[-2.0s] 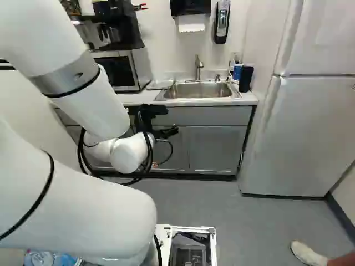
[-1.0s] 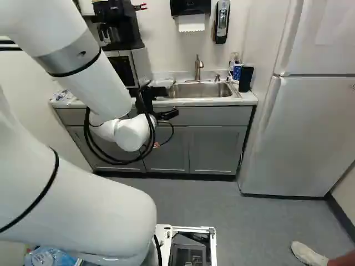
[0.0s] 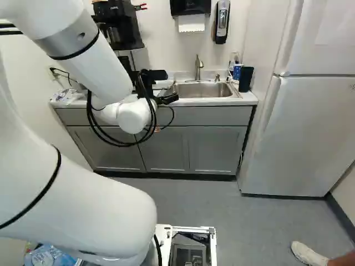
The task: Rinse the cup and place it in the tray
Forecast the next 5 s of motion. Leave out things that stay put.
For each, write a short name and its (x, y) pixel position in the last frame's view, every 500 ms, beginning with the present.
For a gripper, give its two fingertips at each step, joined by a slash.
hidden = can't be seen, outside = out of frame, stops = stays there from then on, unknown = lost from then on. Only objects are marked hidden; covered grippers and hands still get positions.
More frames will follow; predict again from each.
black robot gripper: (178, 96)/(153, 96) (178, 88)/(152, 88) (177, 81)/(152, 80) (177, 74)/(152, 74) (177, 68)/(152, 67) (177, 61)/(152, 61) (177, 55)/(151, 55) (177, 50)/(151, 50) (177, 45)/(151, 45) (177, 42)/(151, 42) (177, 41)/(151, 41)

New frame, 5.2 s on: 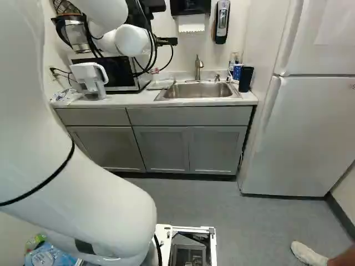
black cup: (246, 79) (246, 79) (247, 80) (250, 81) (246, 82) (235, 83) (223, 83) (225, 85) stops
metal faucet handle: (197, 59) (197, 59) (197, 59) (197, 59) (190, 60) (176, 61) (161, 63) stops

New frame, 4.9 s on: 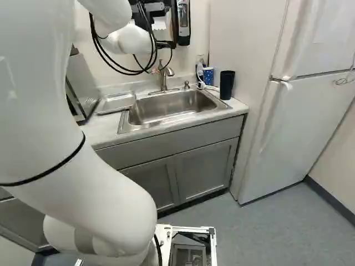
black robot gripper: (176, 45)/(151, 45) (177, 50)/(153, 50) (179, 54)/(157, 53) (182, 57)/(160, 55) (185, 58)/(164, 57) (186, 58)/(165, 56) (185, 57)/(165, 55) (185, 55)/(165, 53) (186, 55)/(165, 53) (188, 55)/(166, 53) (190, 55)/(168, 53)

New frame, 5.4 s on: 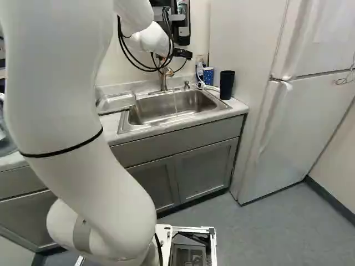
black robot gripper: (192, 55)/(169, 53) (192, 57)/(169, 54) (198, 55)/(174, 52) (204, 50)/(180, 48) (209, 46)/(186, 43) (215, 42)/(192, 39) (217, 46)/(195, 43) (220, 51)/(197, 48) (222, 57)/(200, 53) (224, 63)/(202, 58) (227, 70)/(204, 64)

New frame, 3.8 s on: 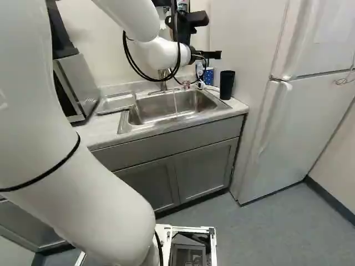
black robot gripper: (221, 54)/(199, 50) (223, 61)/(201, 56) (226, 67)/(203, 62) (228, 73)/(205, 67) (228, 79)/(206, 72) (228, 84)/(207, 77) (227, 90)/(207, 82) (225, 91)/(206, 83) (224, 90)/(206, 82) (224, 88)/(206, 80) (226, 87)/(210, 79)

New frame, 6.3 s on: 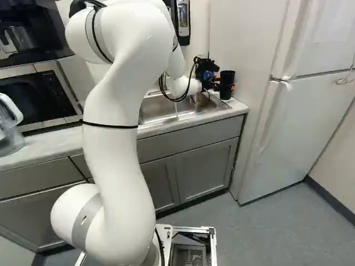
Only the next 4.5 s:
black cup: (227, 85) (227, 84) (225, 80) (221, 74) (214, 69) (209, 68) (207, 69) (206, 69) (204, 69) (201, 70)
black robot gripper: (235, 86)/(220, 79) (235, 84)/(222, 78) (233, 80)/(222, 75) (229, 74)/(217, 70) (221, 68)/(209, 65) (216, 67)/(203, 65) (214, 67)/(201, 66) (213, 66)/(200, 66) (211, 65)/(198, 66) (209, 66)/(195, 68)

